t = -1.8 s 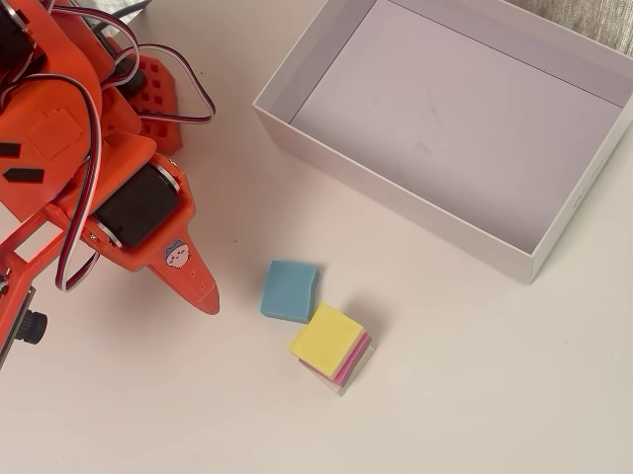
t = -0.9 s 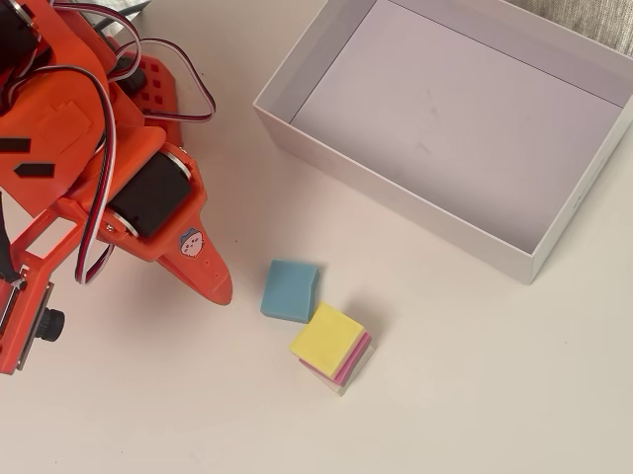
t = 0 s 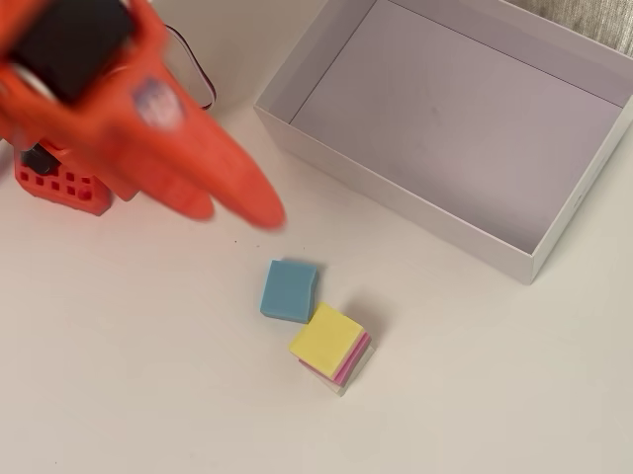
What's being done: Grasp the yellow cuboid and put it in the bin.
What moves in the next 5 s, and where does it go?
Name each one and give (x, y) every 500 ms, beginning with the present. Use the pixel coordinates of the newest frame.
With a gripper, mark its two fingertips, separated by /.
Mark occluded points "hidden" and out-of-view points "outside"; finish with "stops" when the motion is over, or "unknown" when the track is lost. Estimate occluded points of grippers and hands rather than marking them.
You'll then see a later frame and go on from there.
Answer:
gripper: (209, 213)/(265, 227) (249, 287)/(304, 320) (258, 302)/(314, 337) (272, 326)/(332, 364) (278, 326)/(339, 363) (290, 331)/(352, 367) (298, 331)/(359, 365) (300, 336)/(357, 368) (303, 339)/(352, 367) (308, 344)/(351, 369) (306, 349)/(344, 372)

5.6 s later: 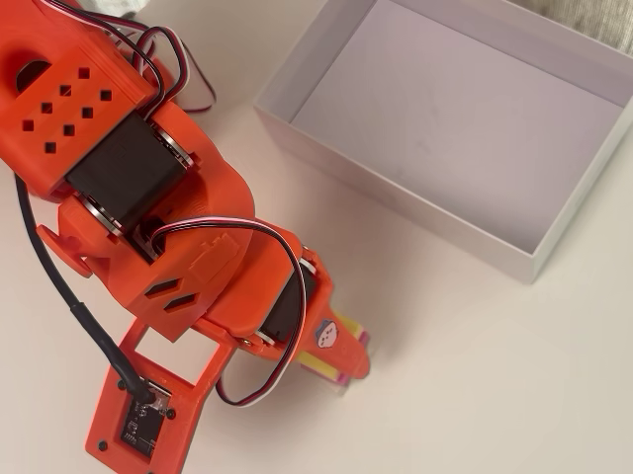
yellow cuboid: (327, 341) (327, 341) (327, 342) (329, 345) (329, 348) (371, 266) (440, 127) (472, 104) (510, 105) (529, 105) (529, 105)
gripper: (297, 339)/(355, 373) (289, 327)/(347, 359) (300, 339)/(351, 367) (307, 346)/(342, 365) (310, 349)/(339, 365) (316, 356)/(339, 368) (400, 234)/(425, 228) (440, 106)/(470, 85) (504, 133)/(612, 3) (250, 332)/(253, 321) (238, 327)/(276, 368)

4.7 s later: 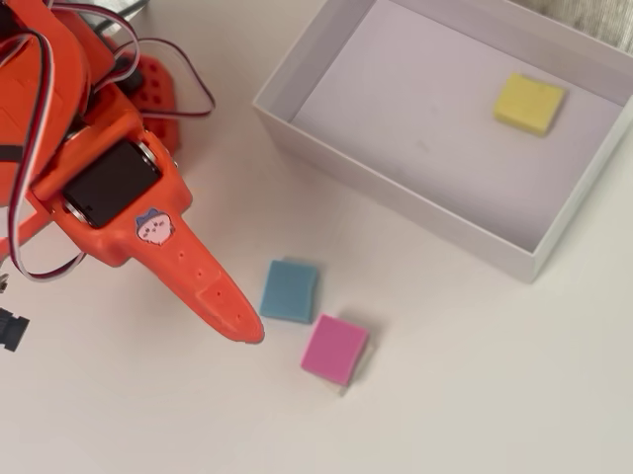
gripper: (240, 337)/(267, 365) (238, 330)/(254, 347) (231, 329)/(231, 329) stops

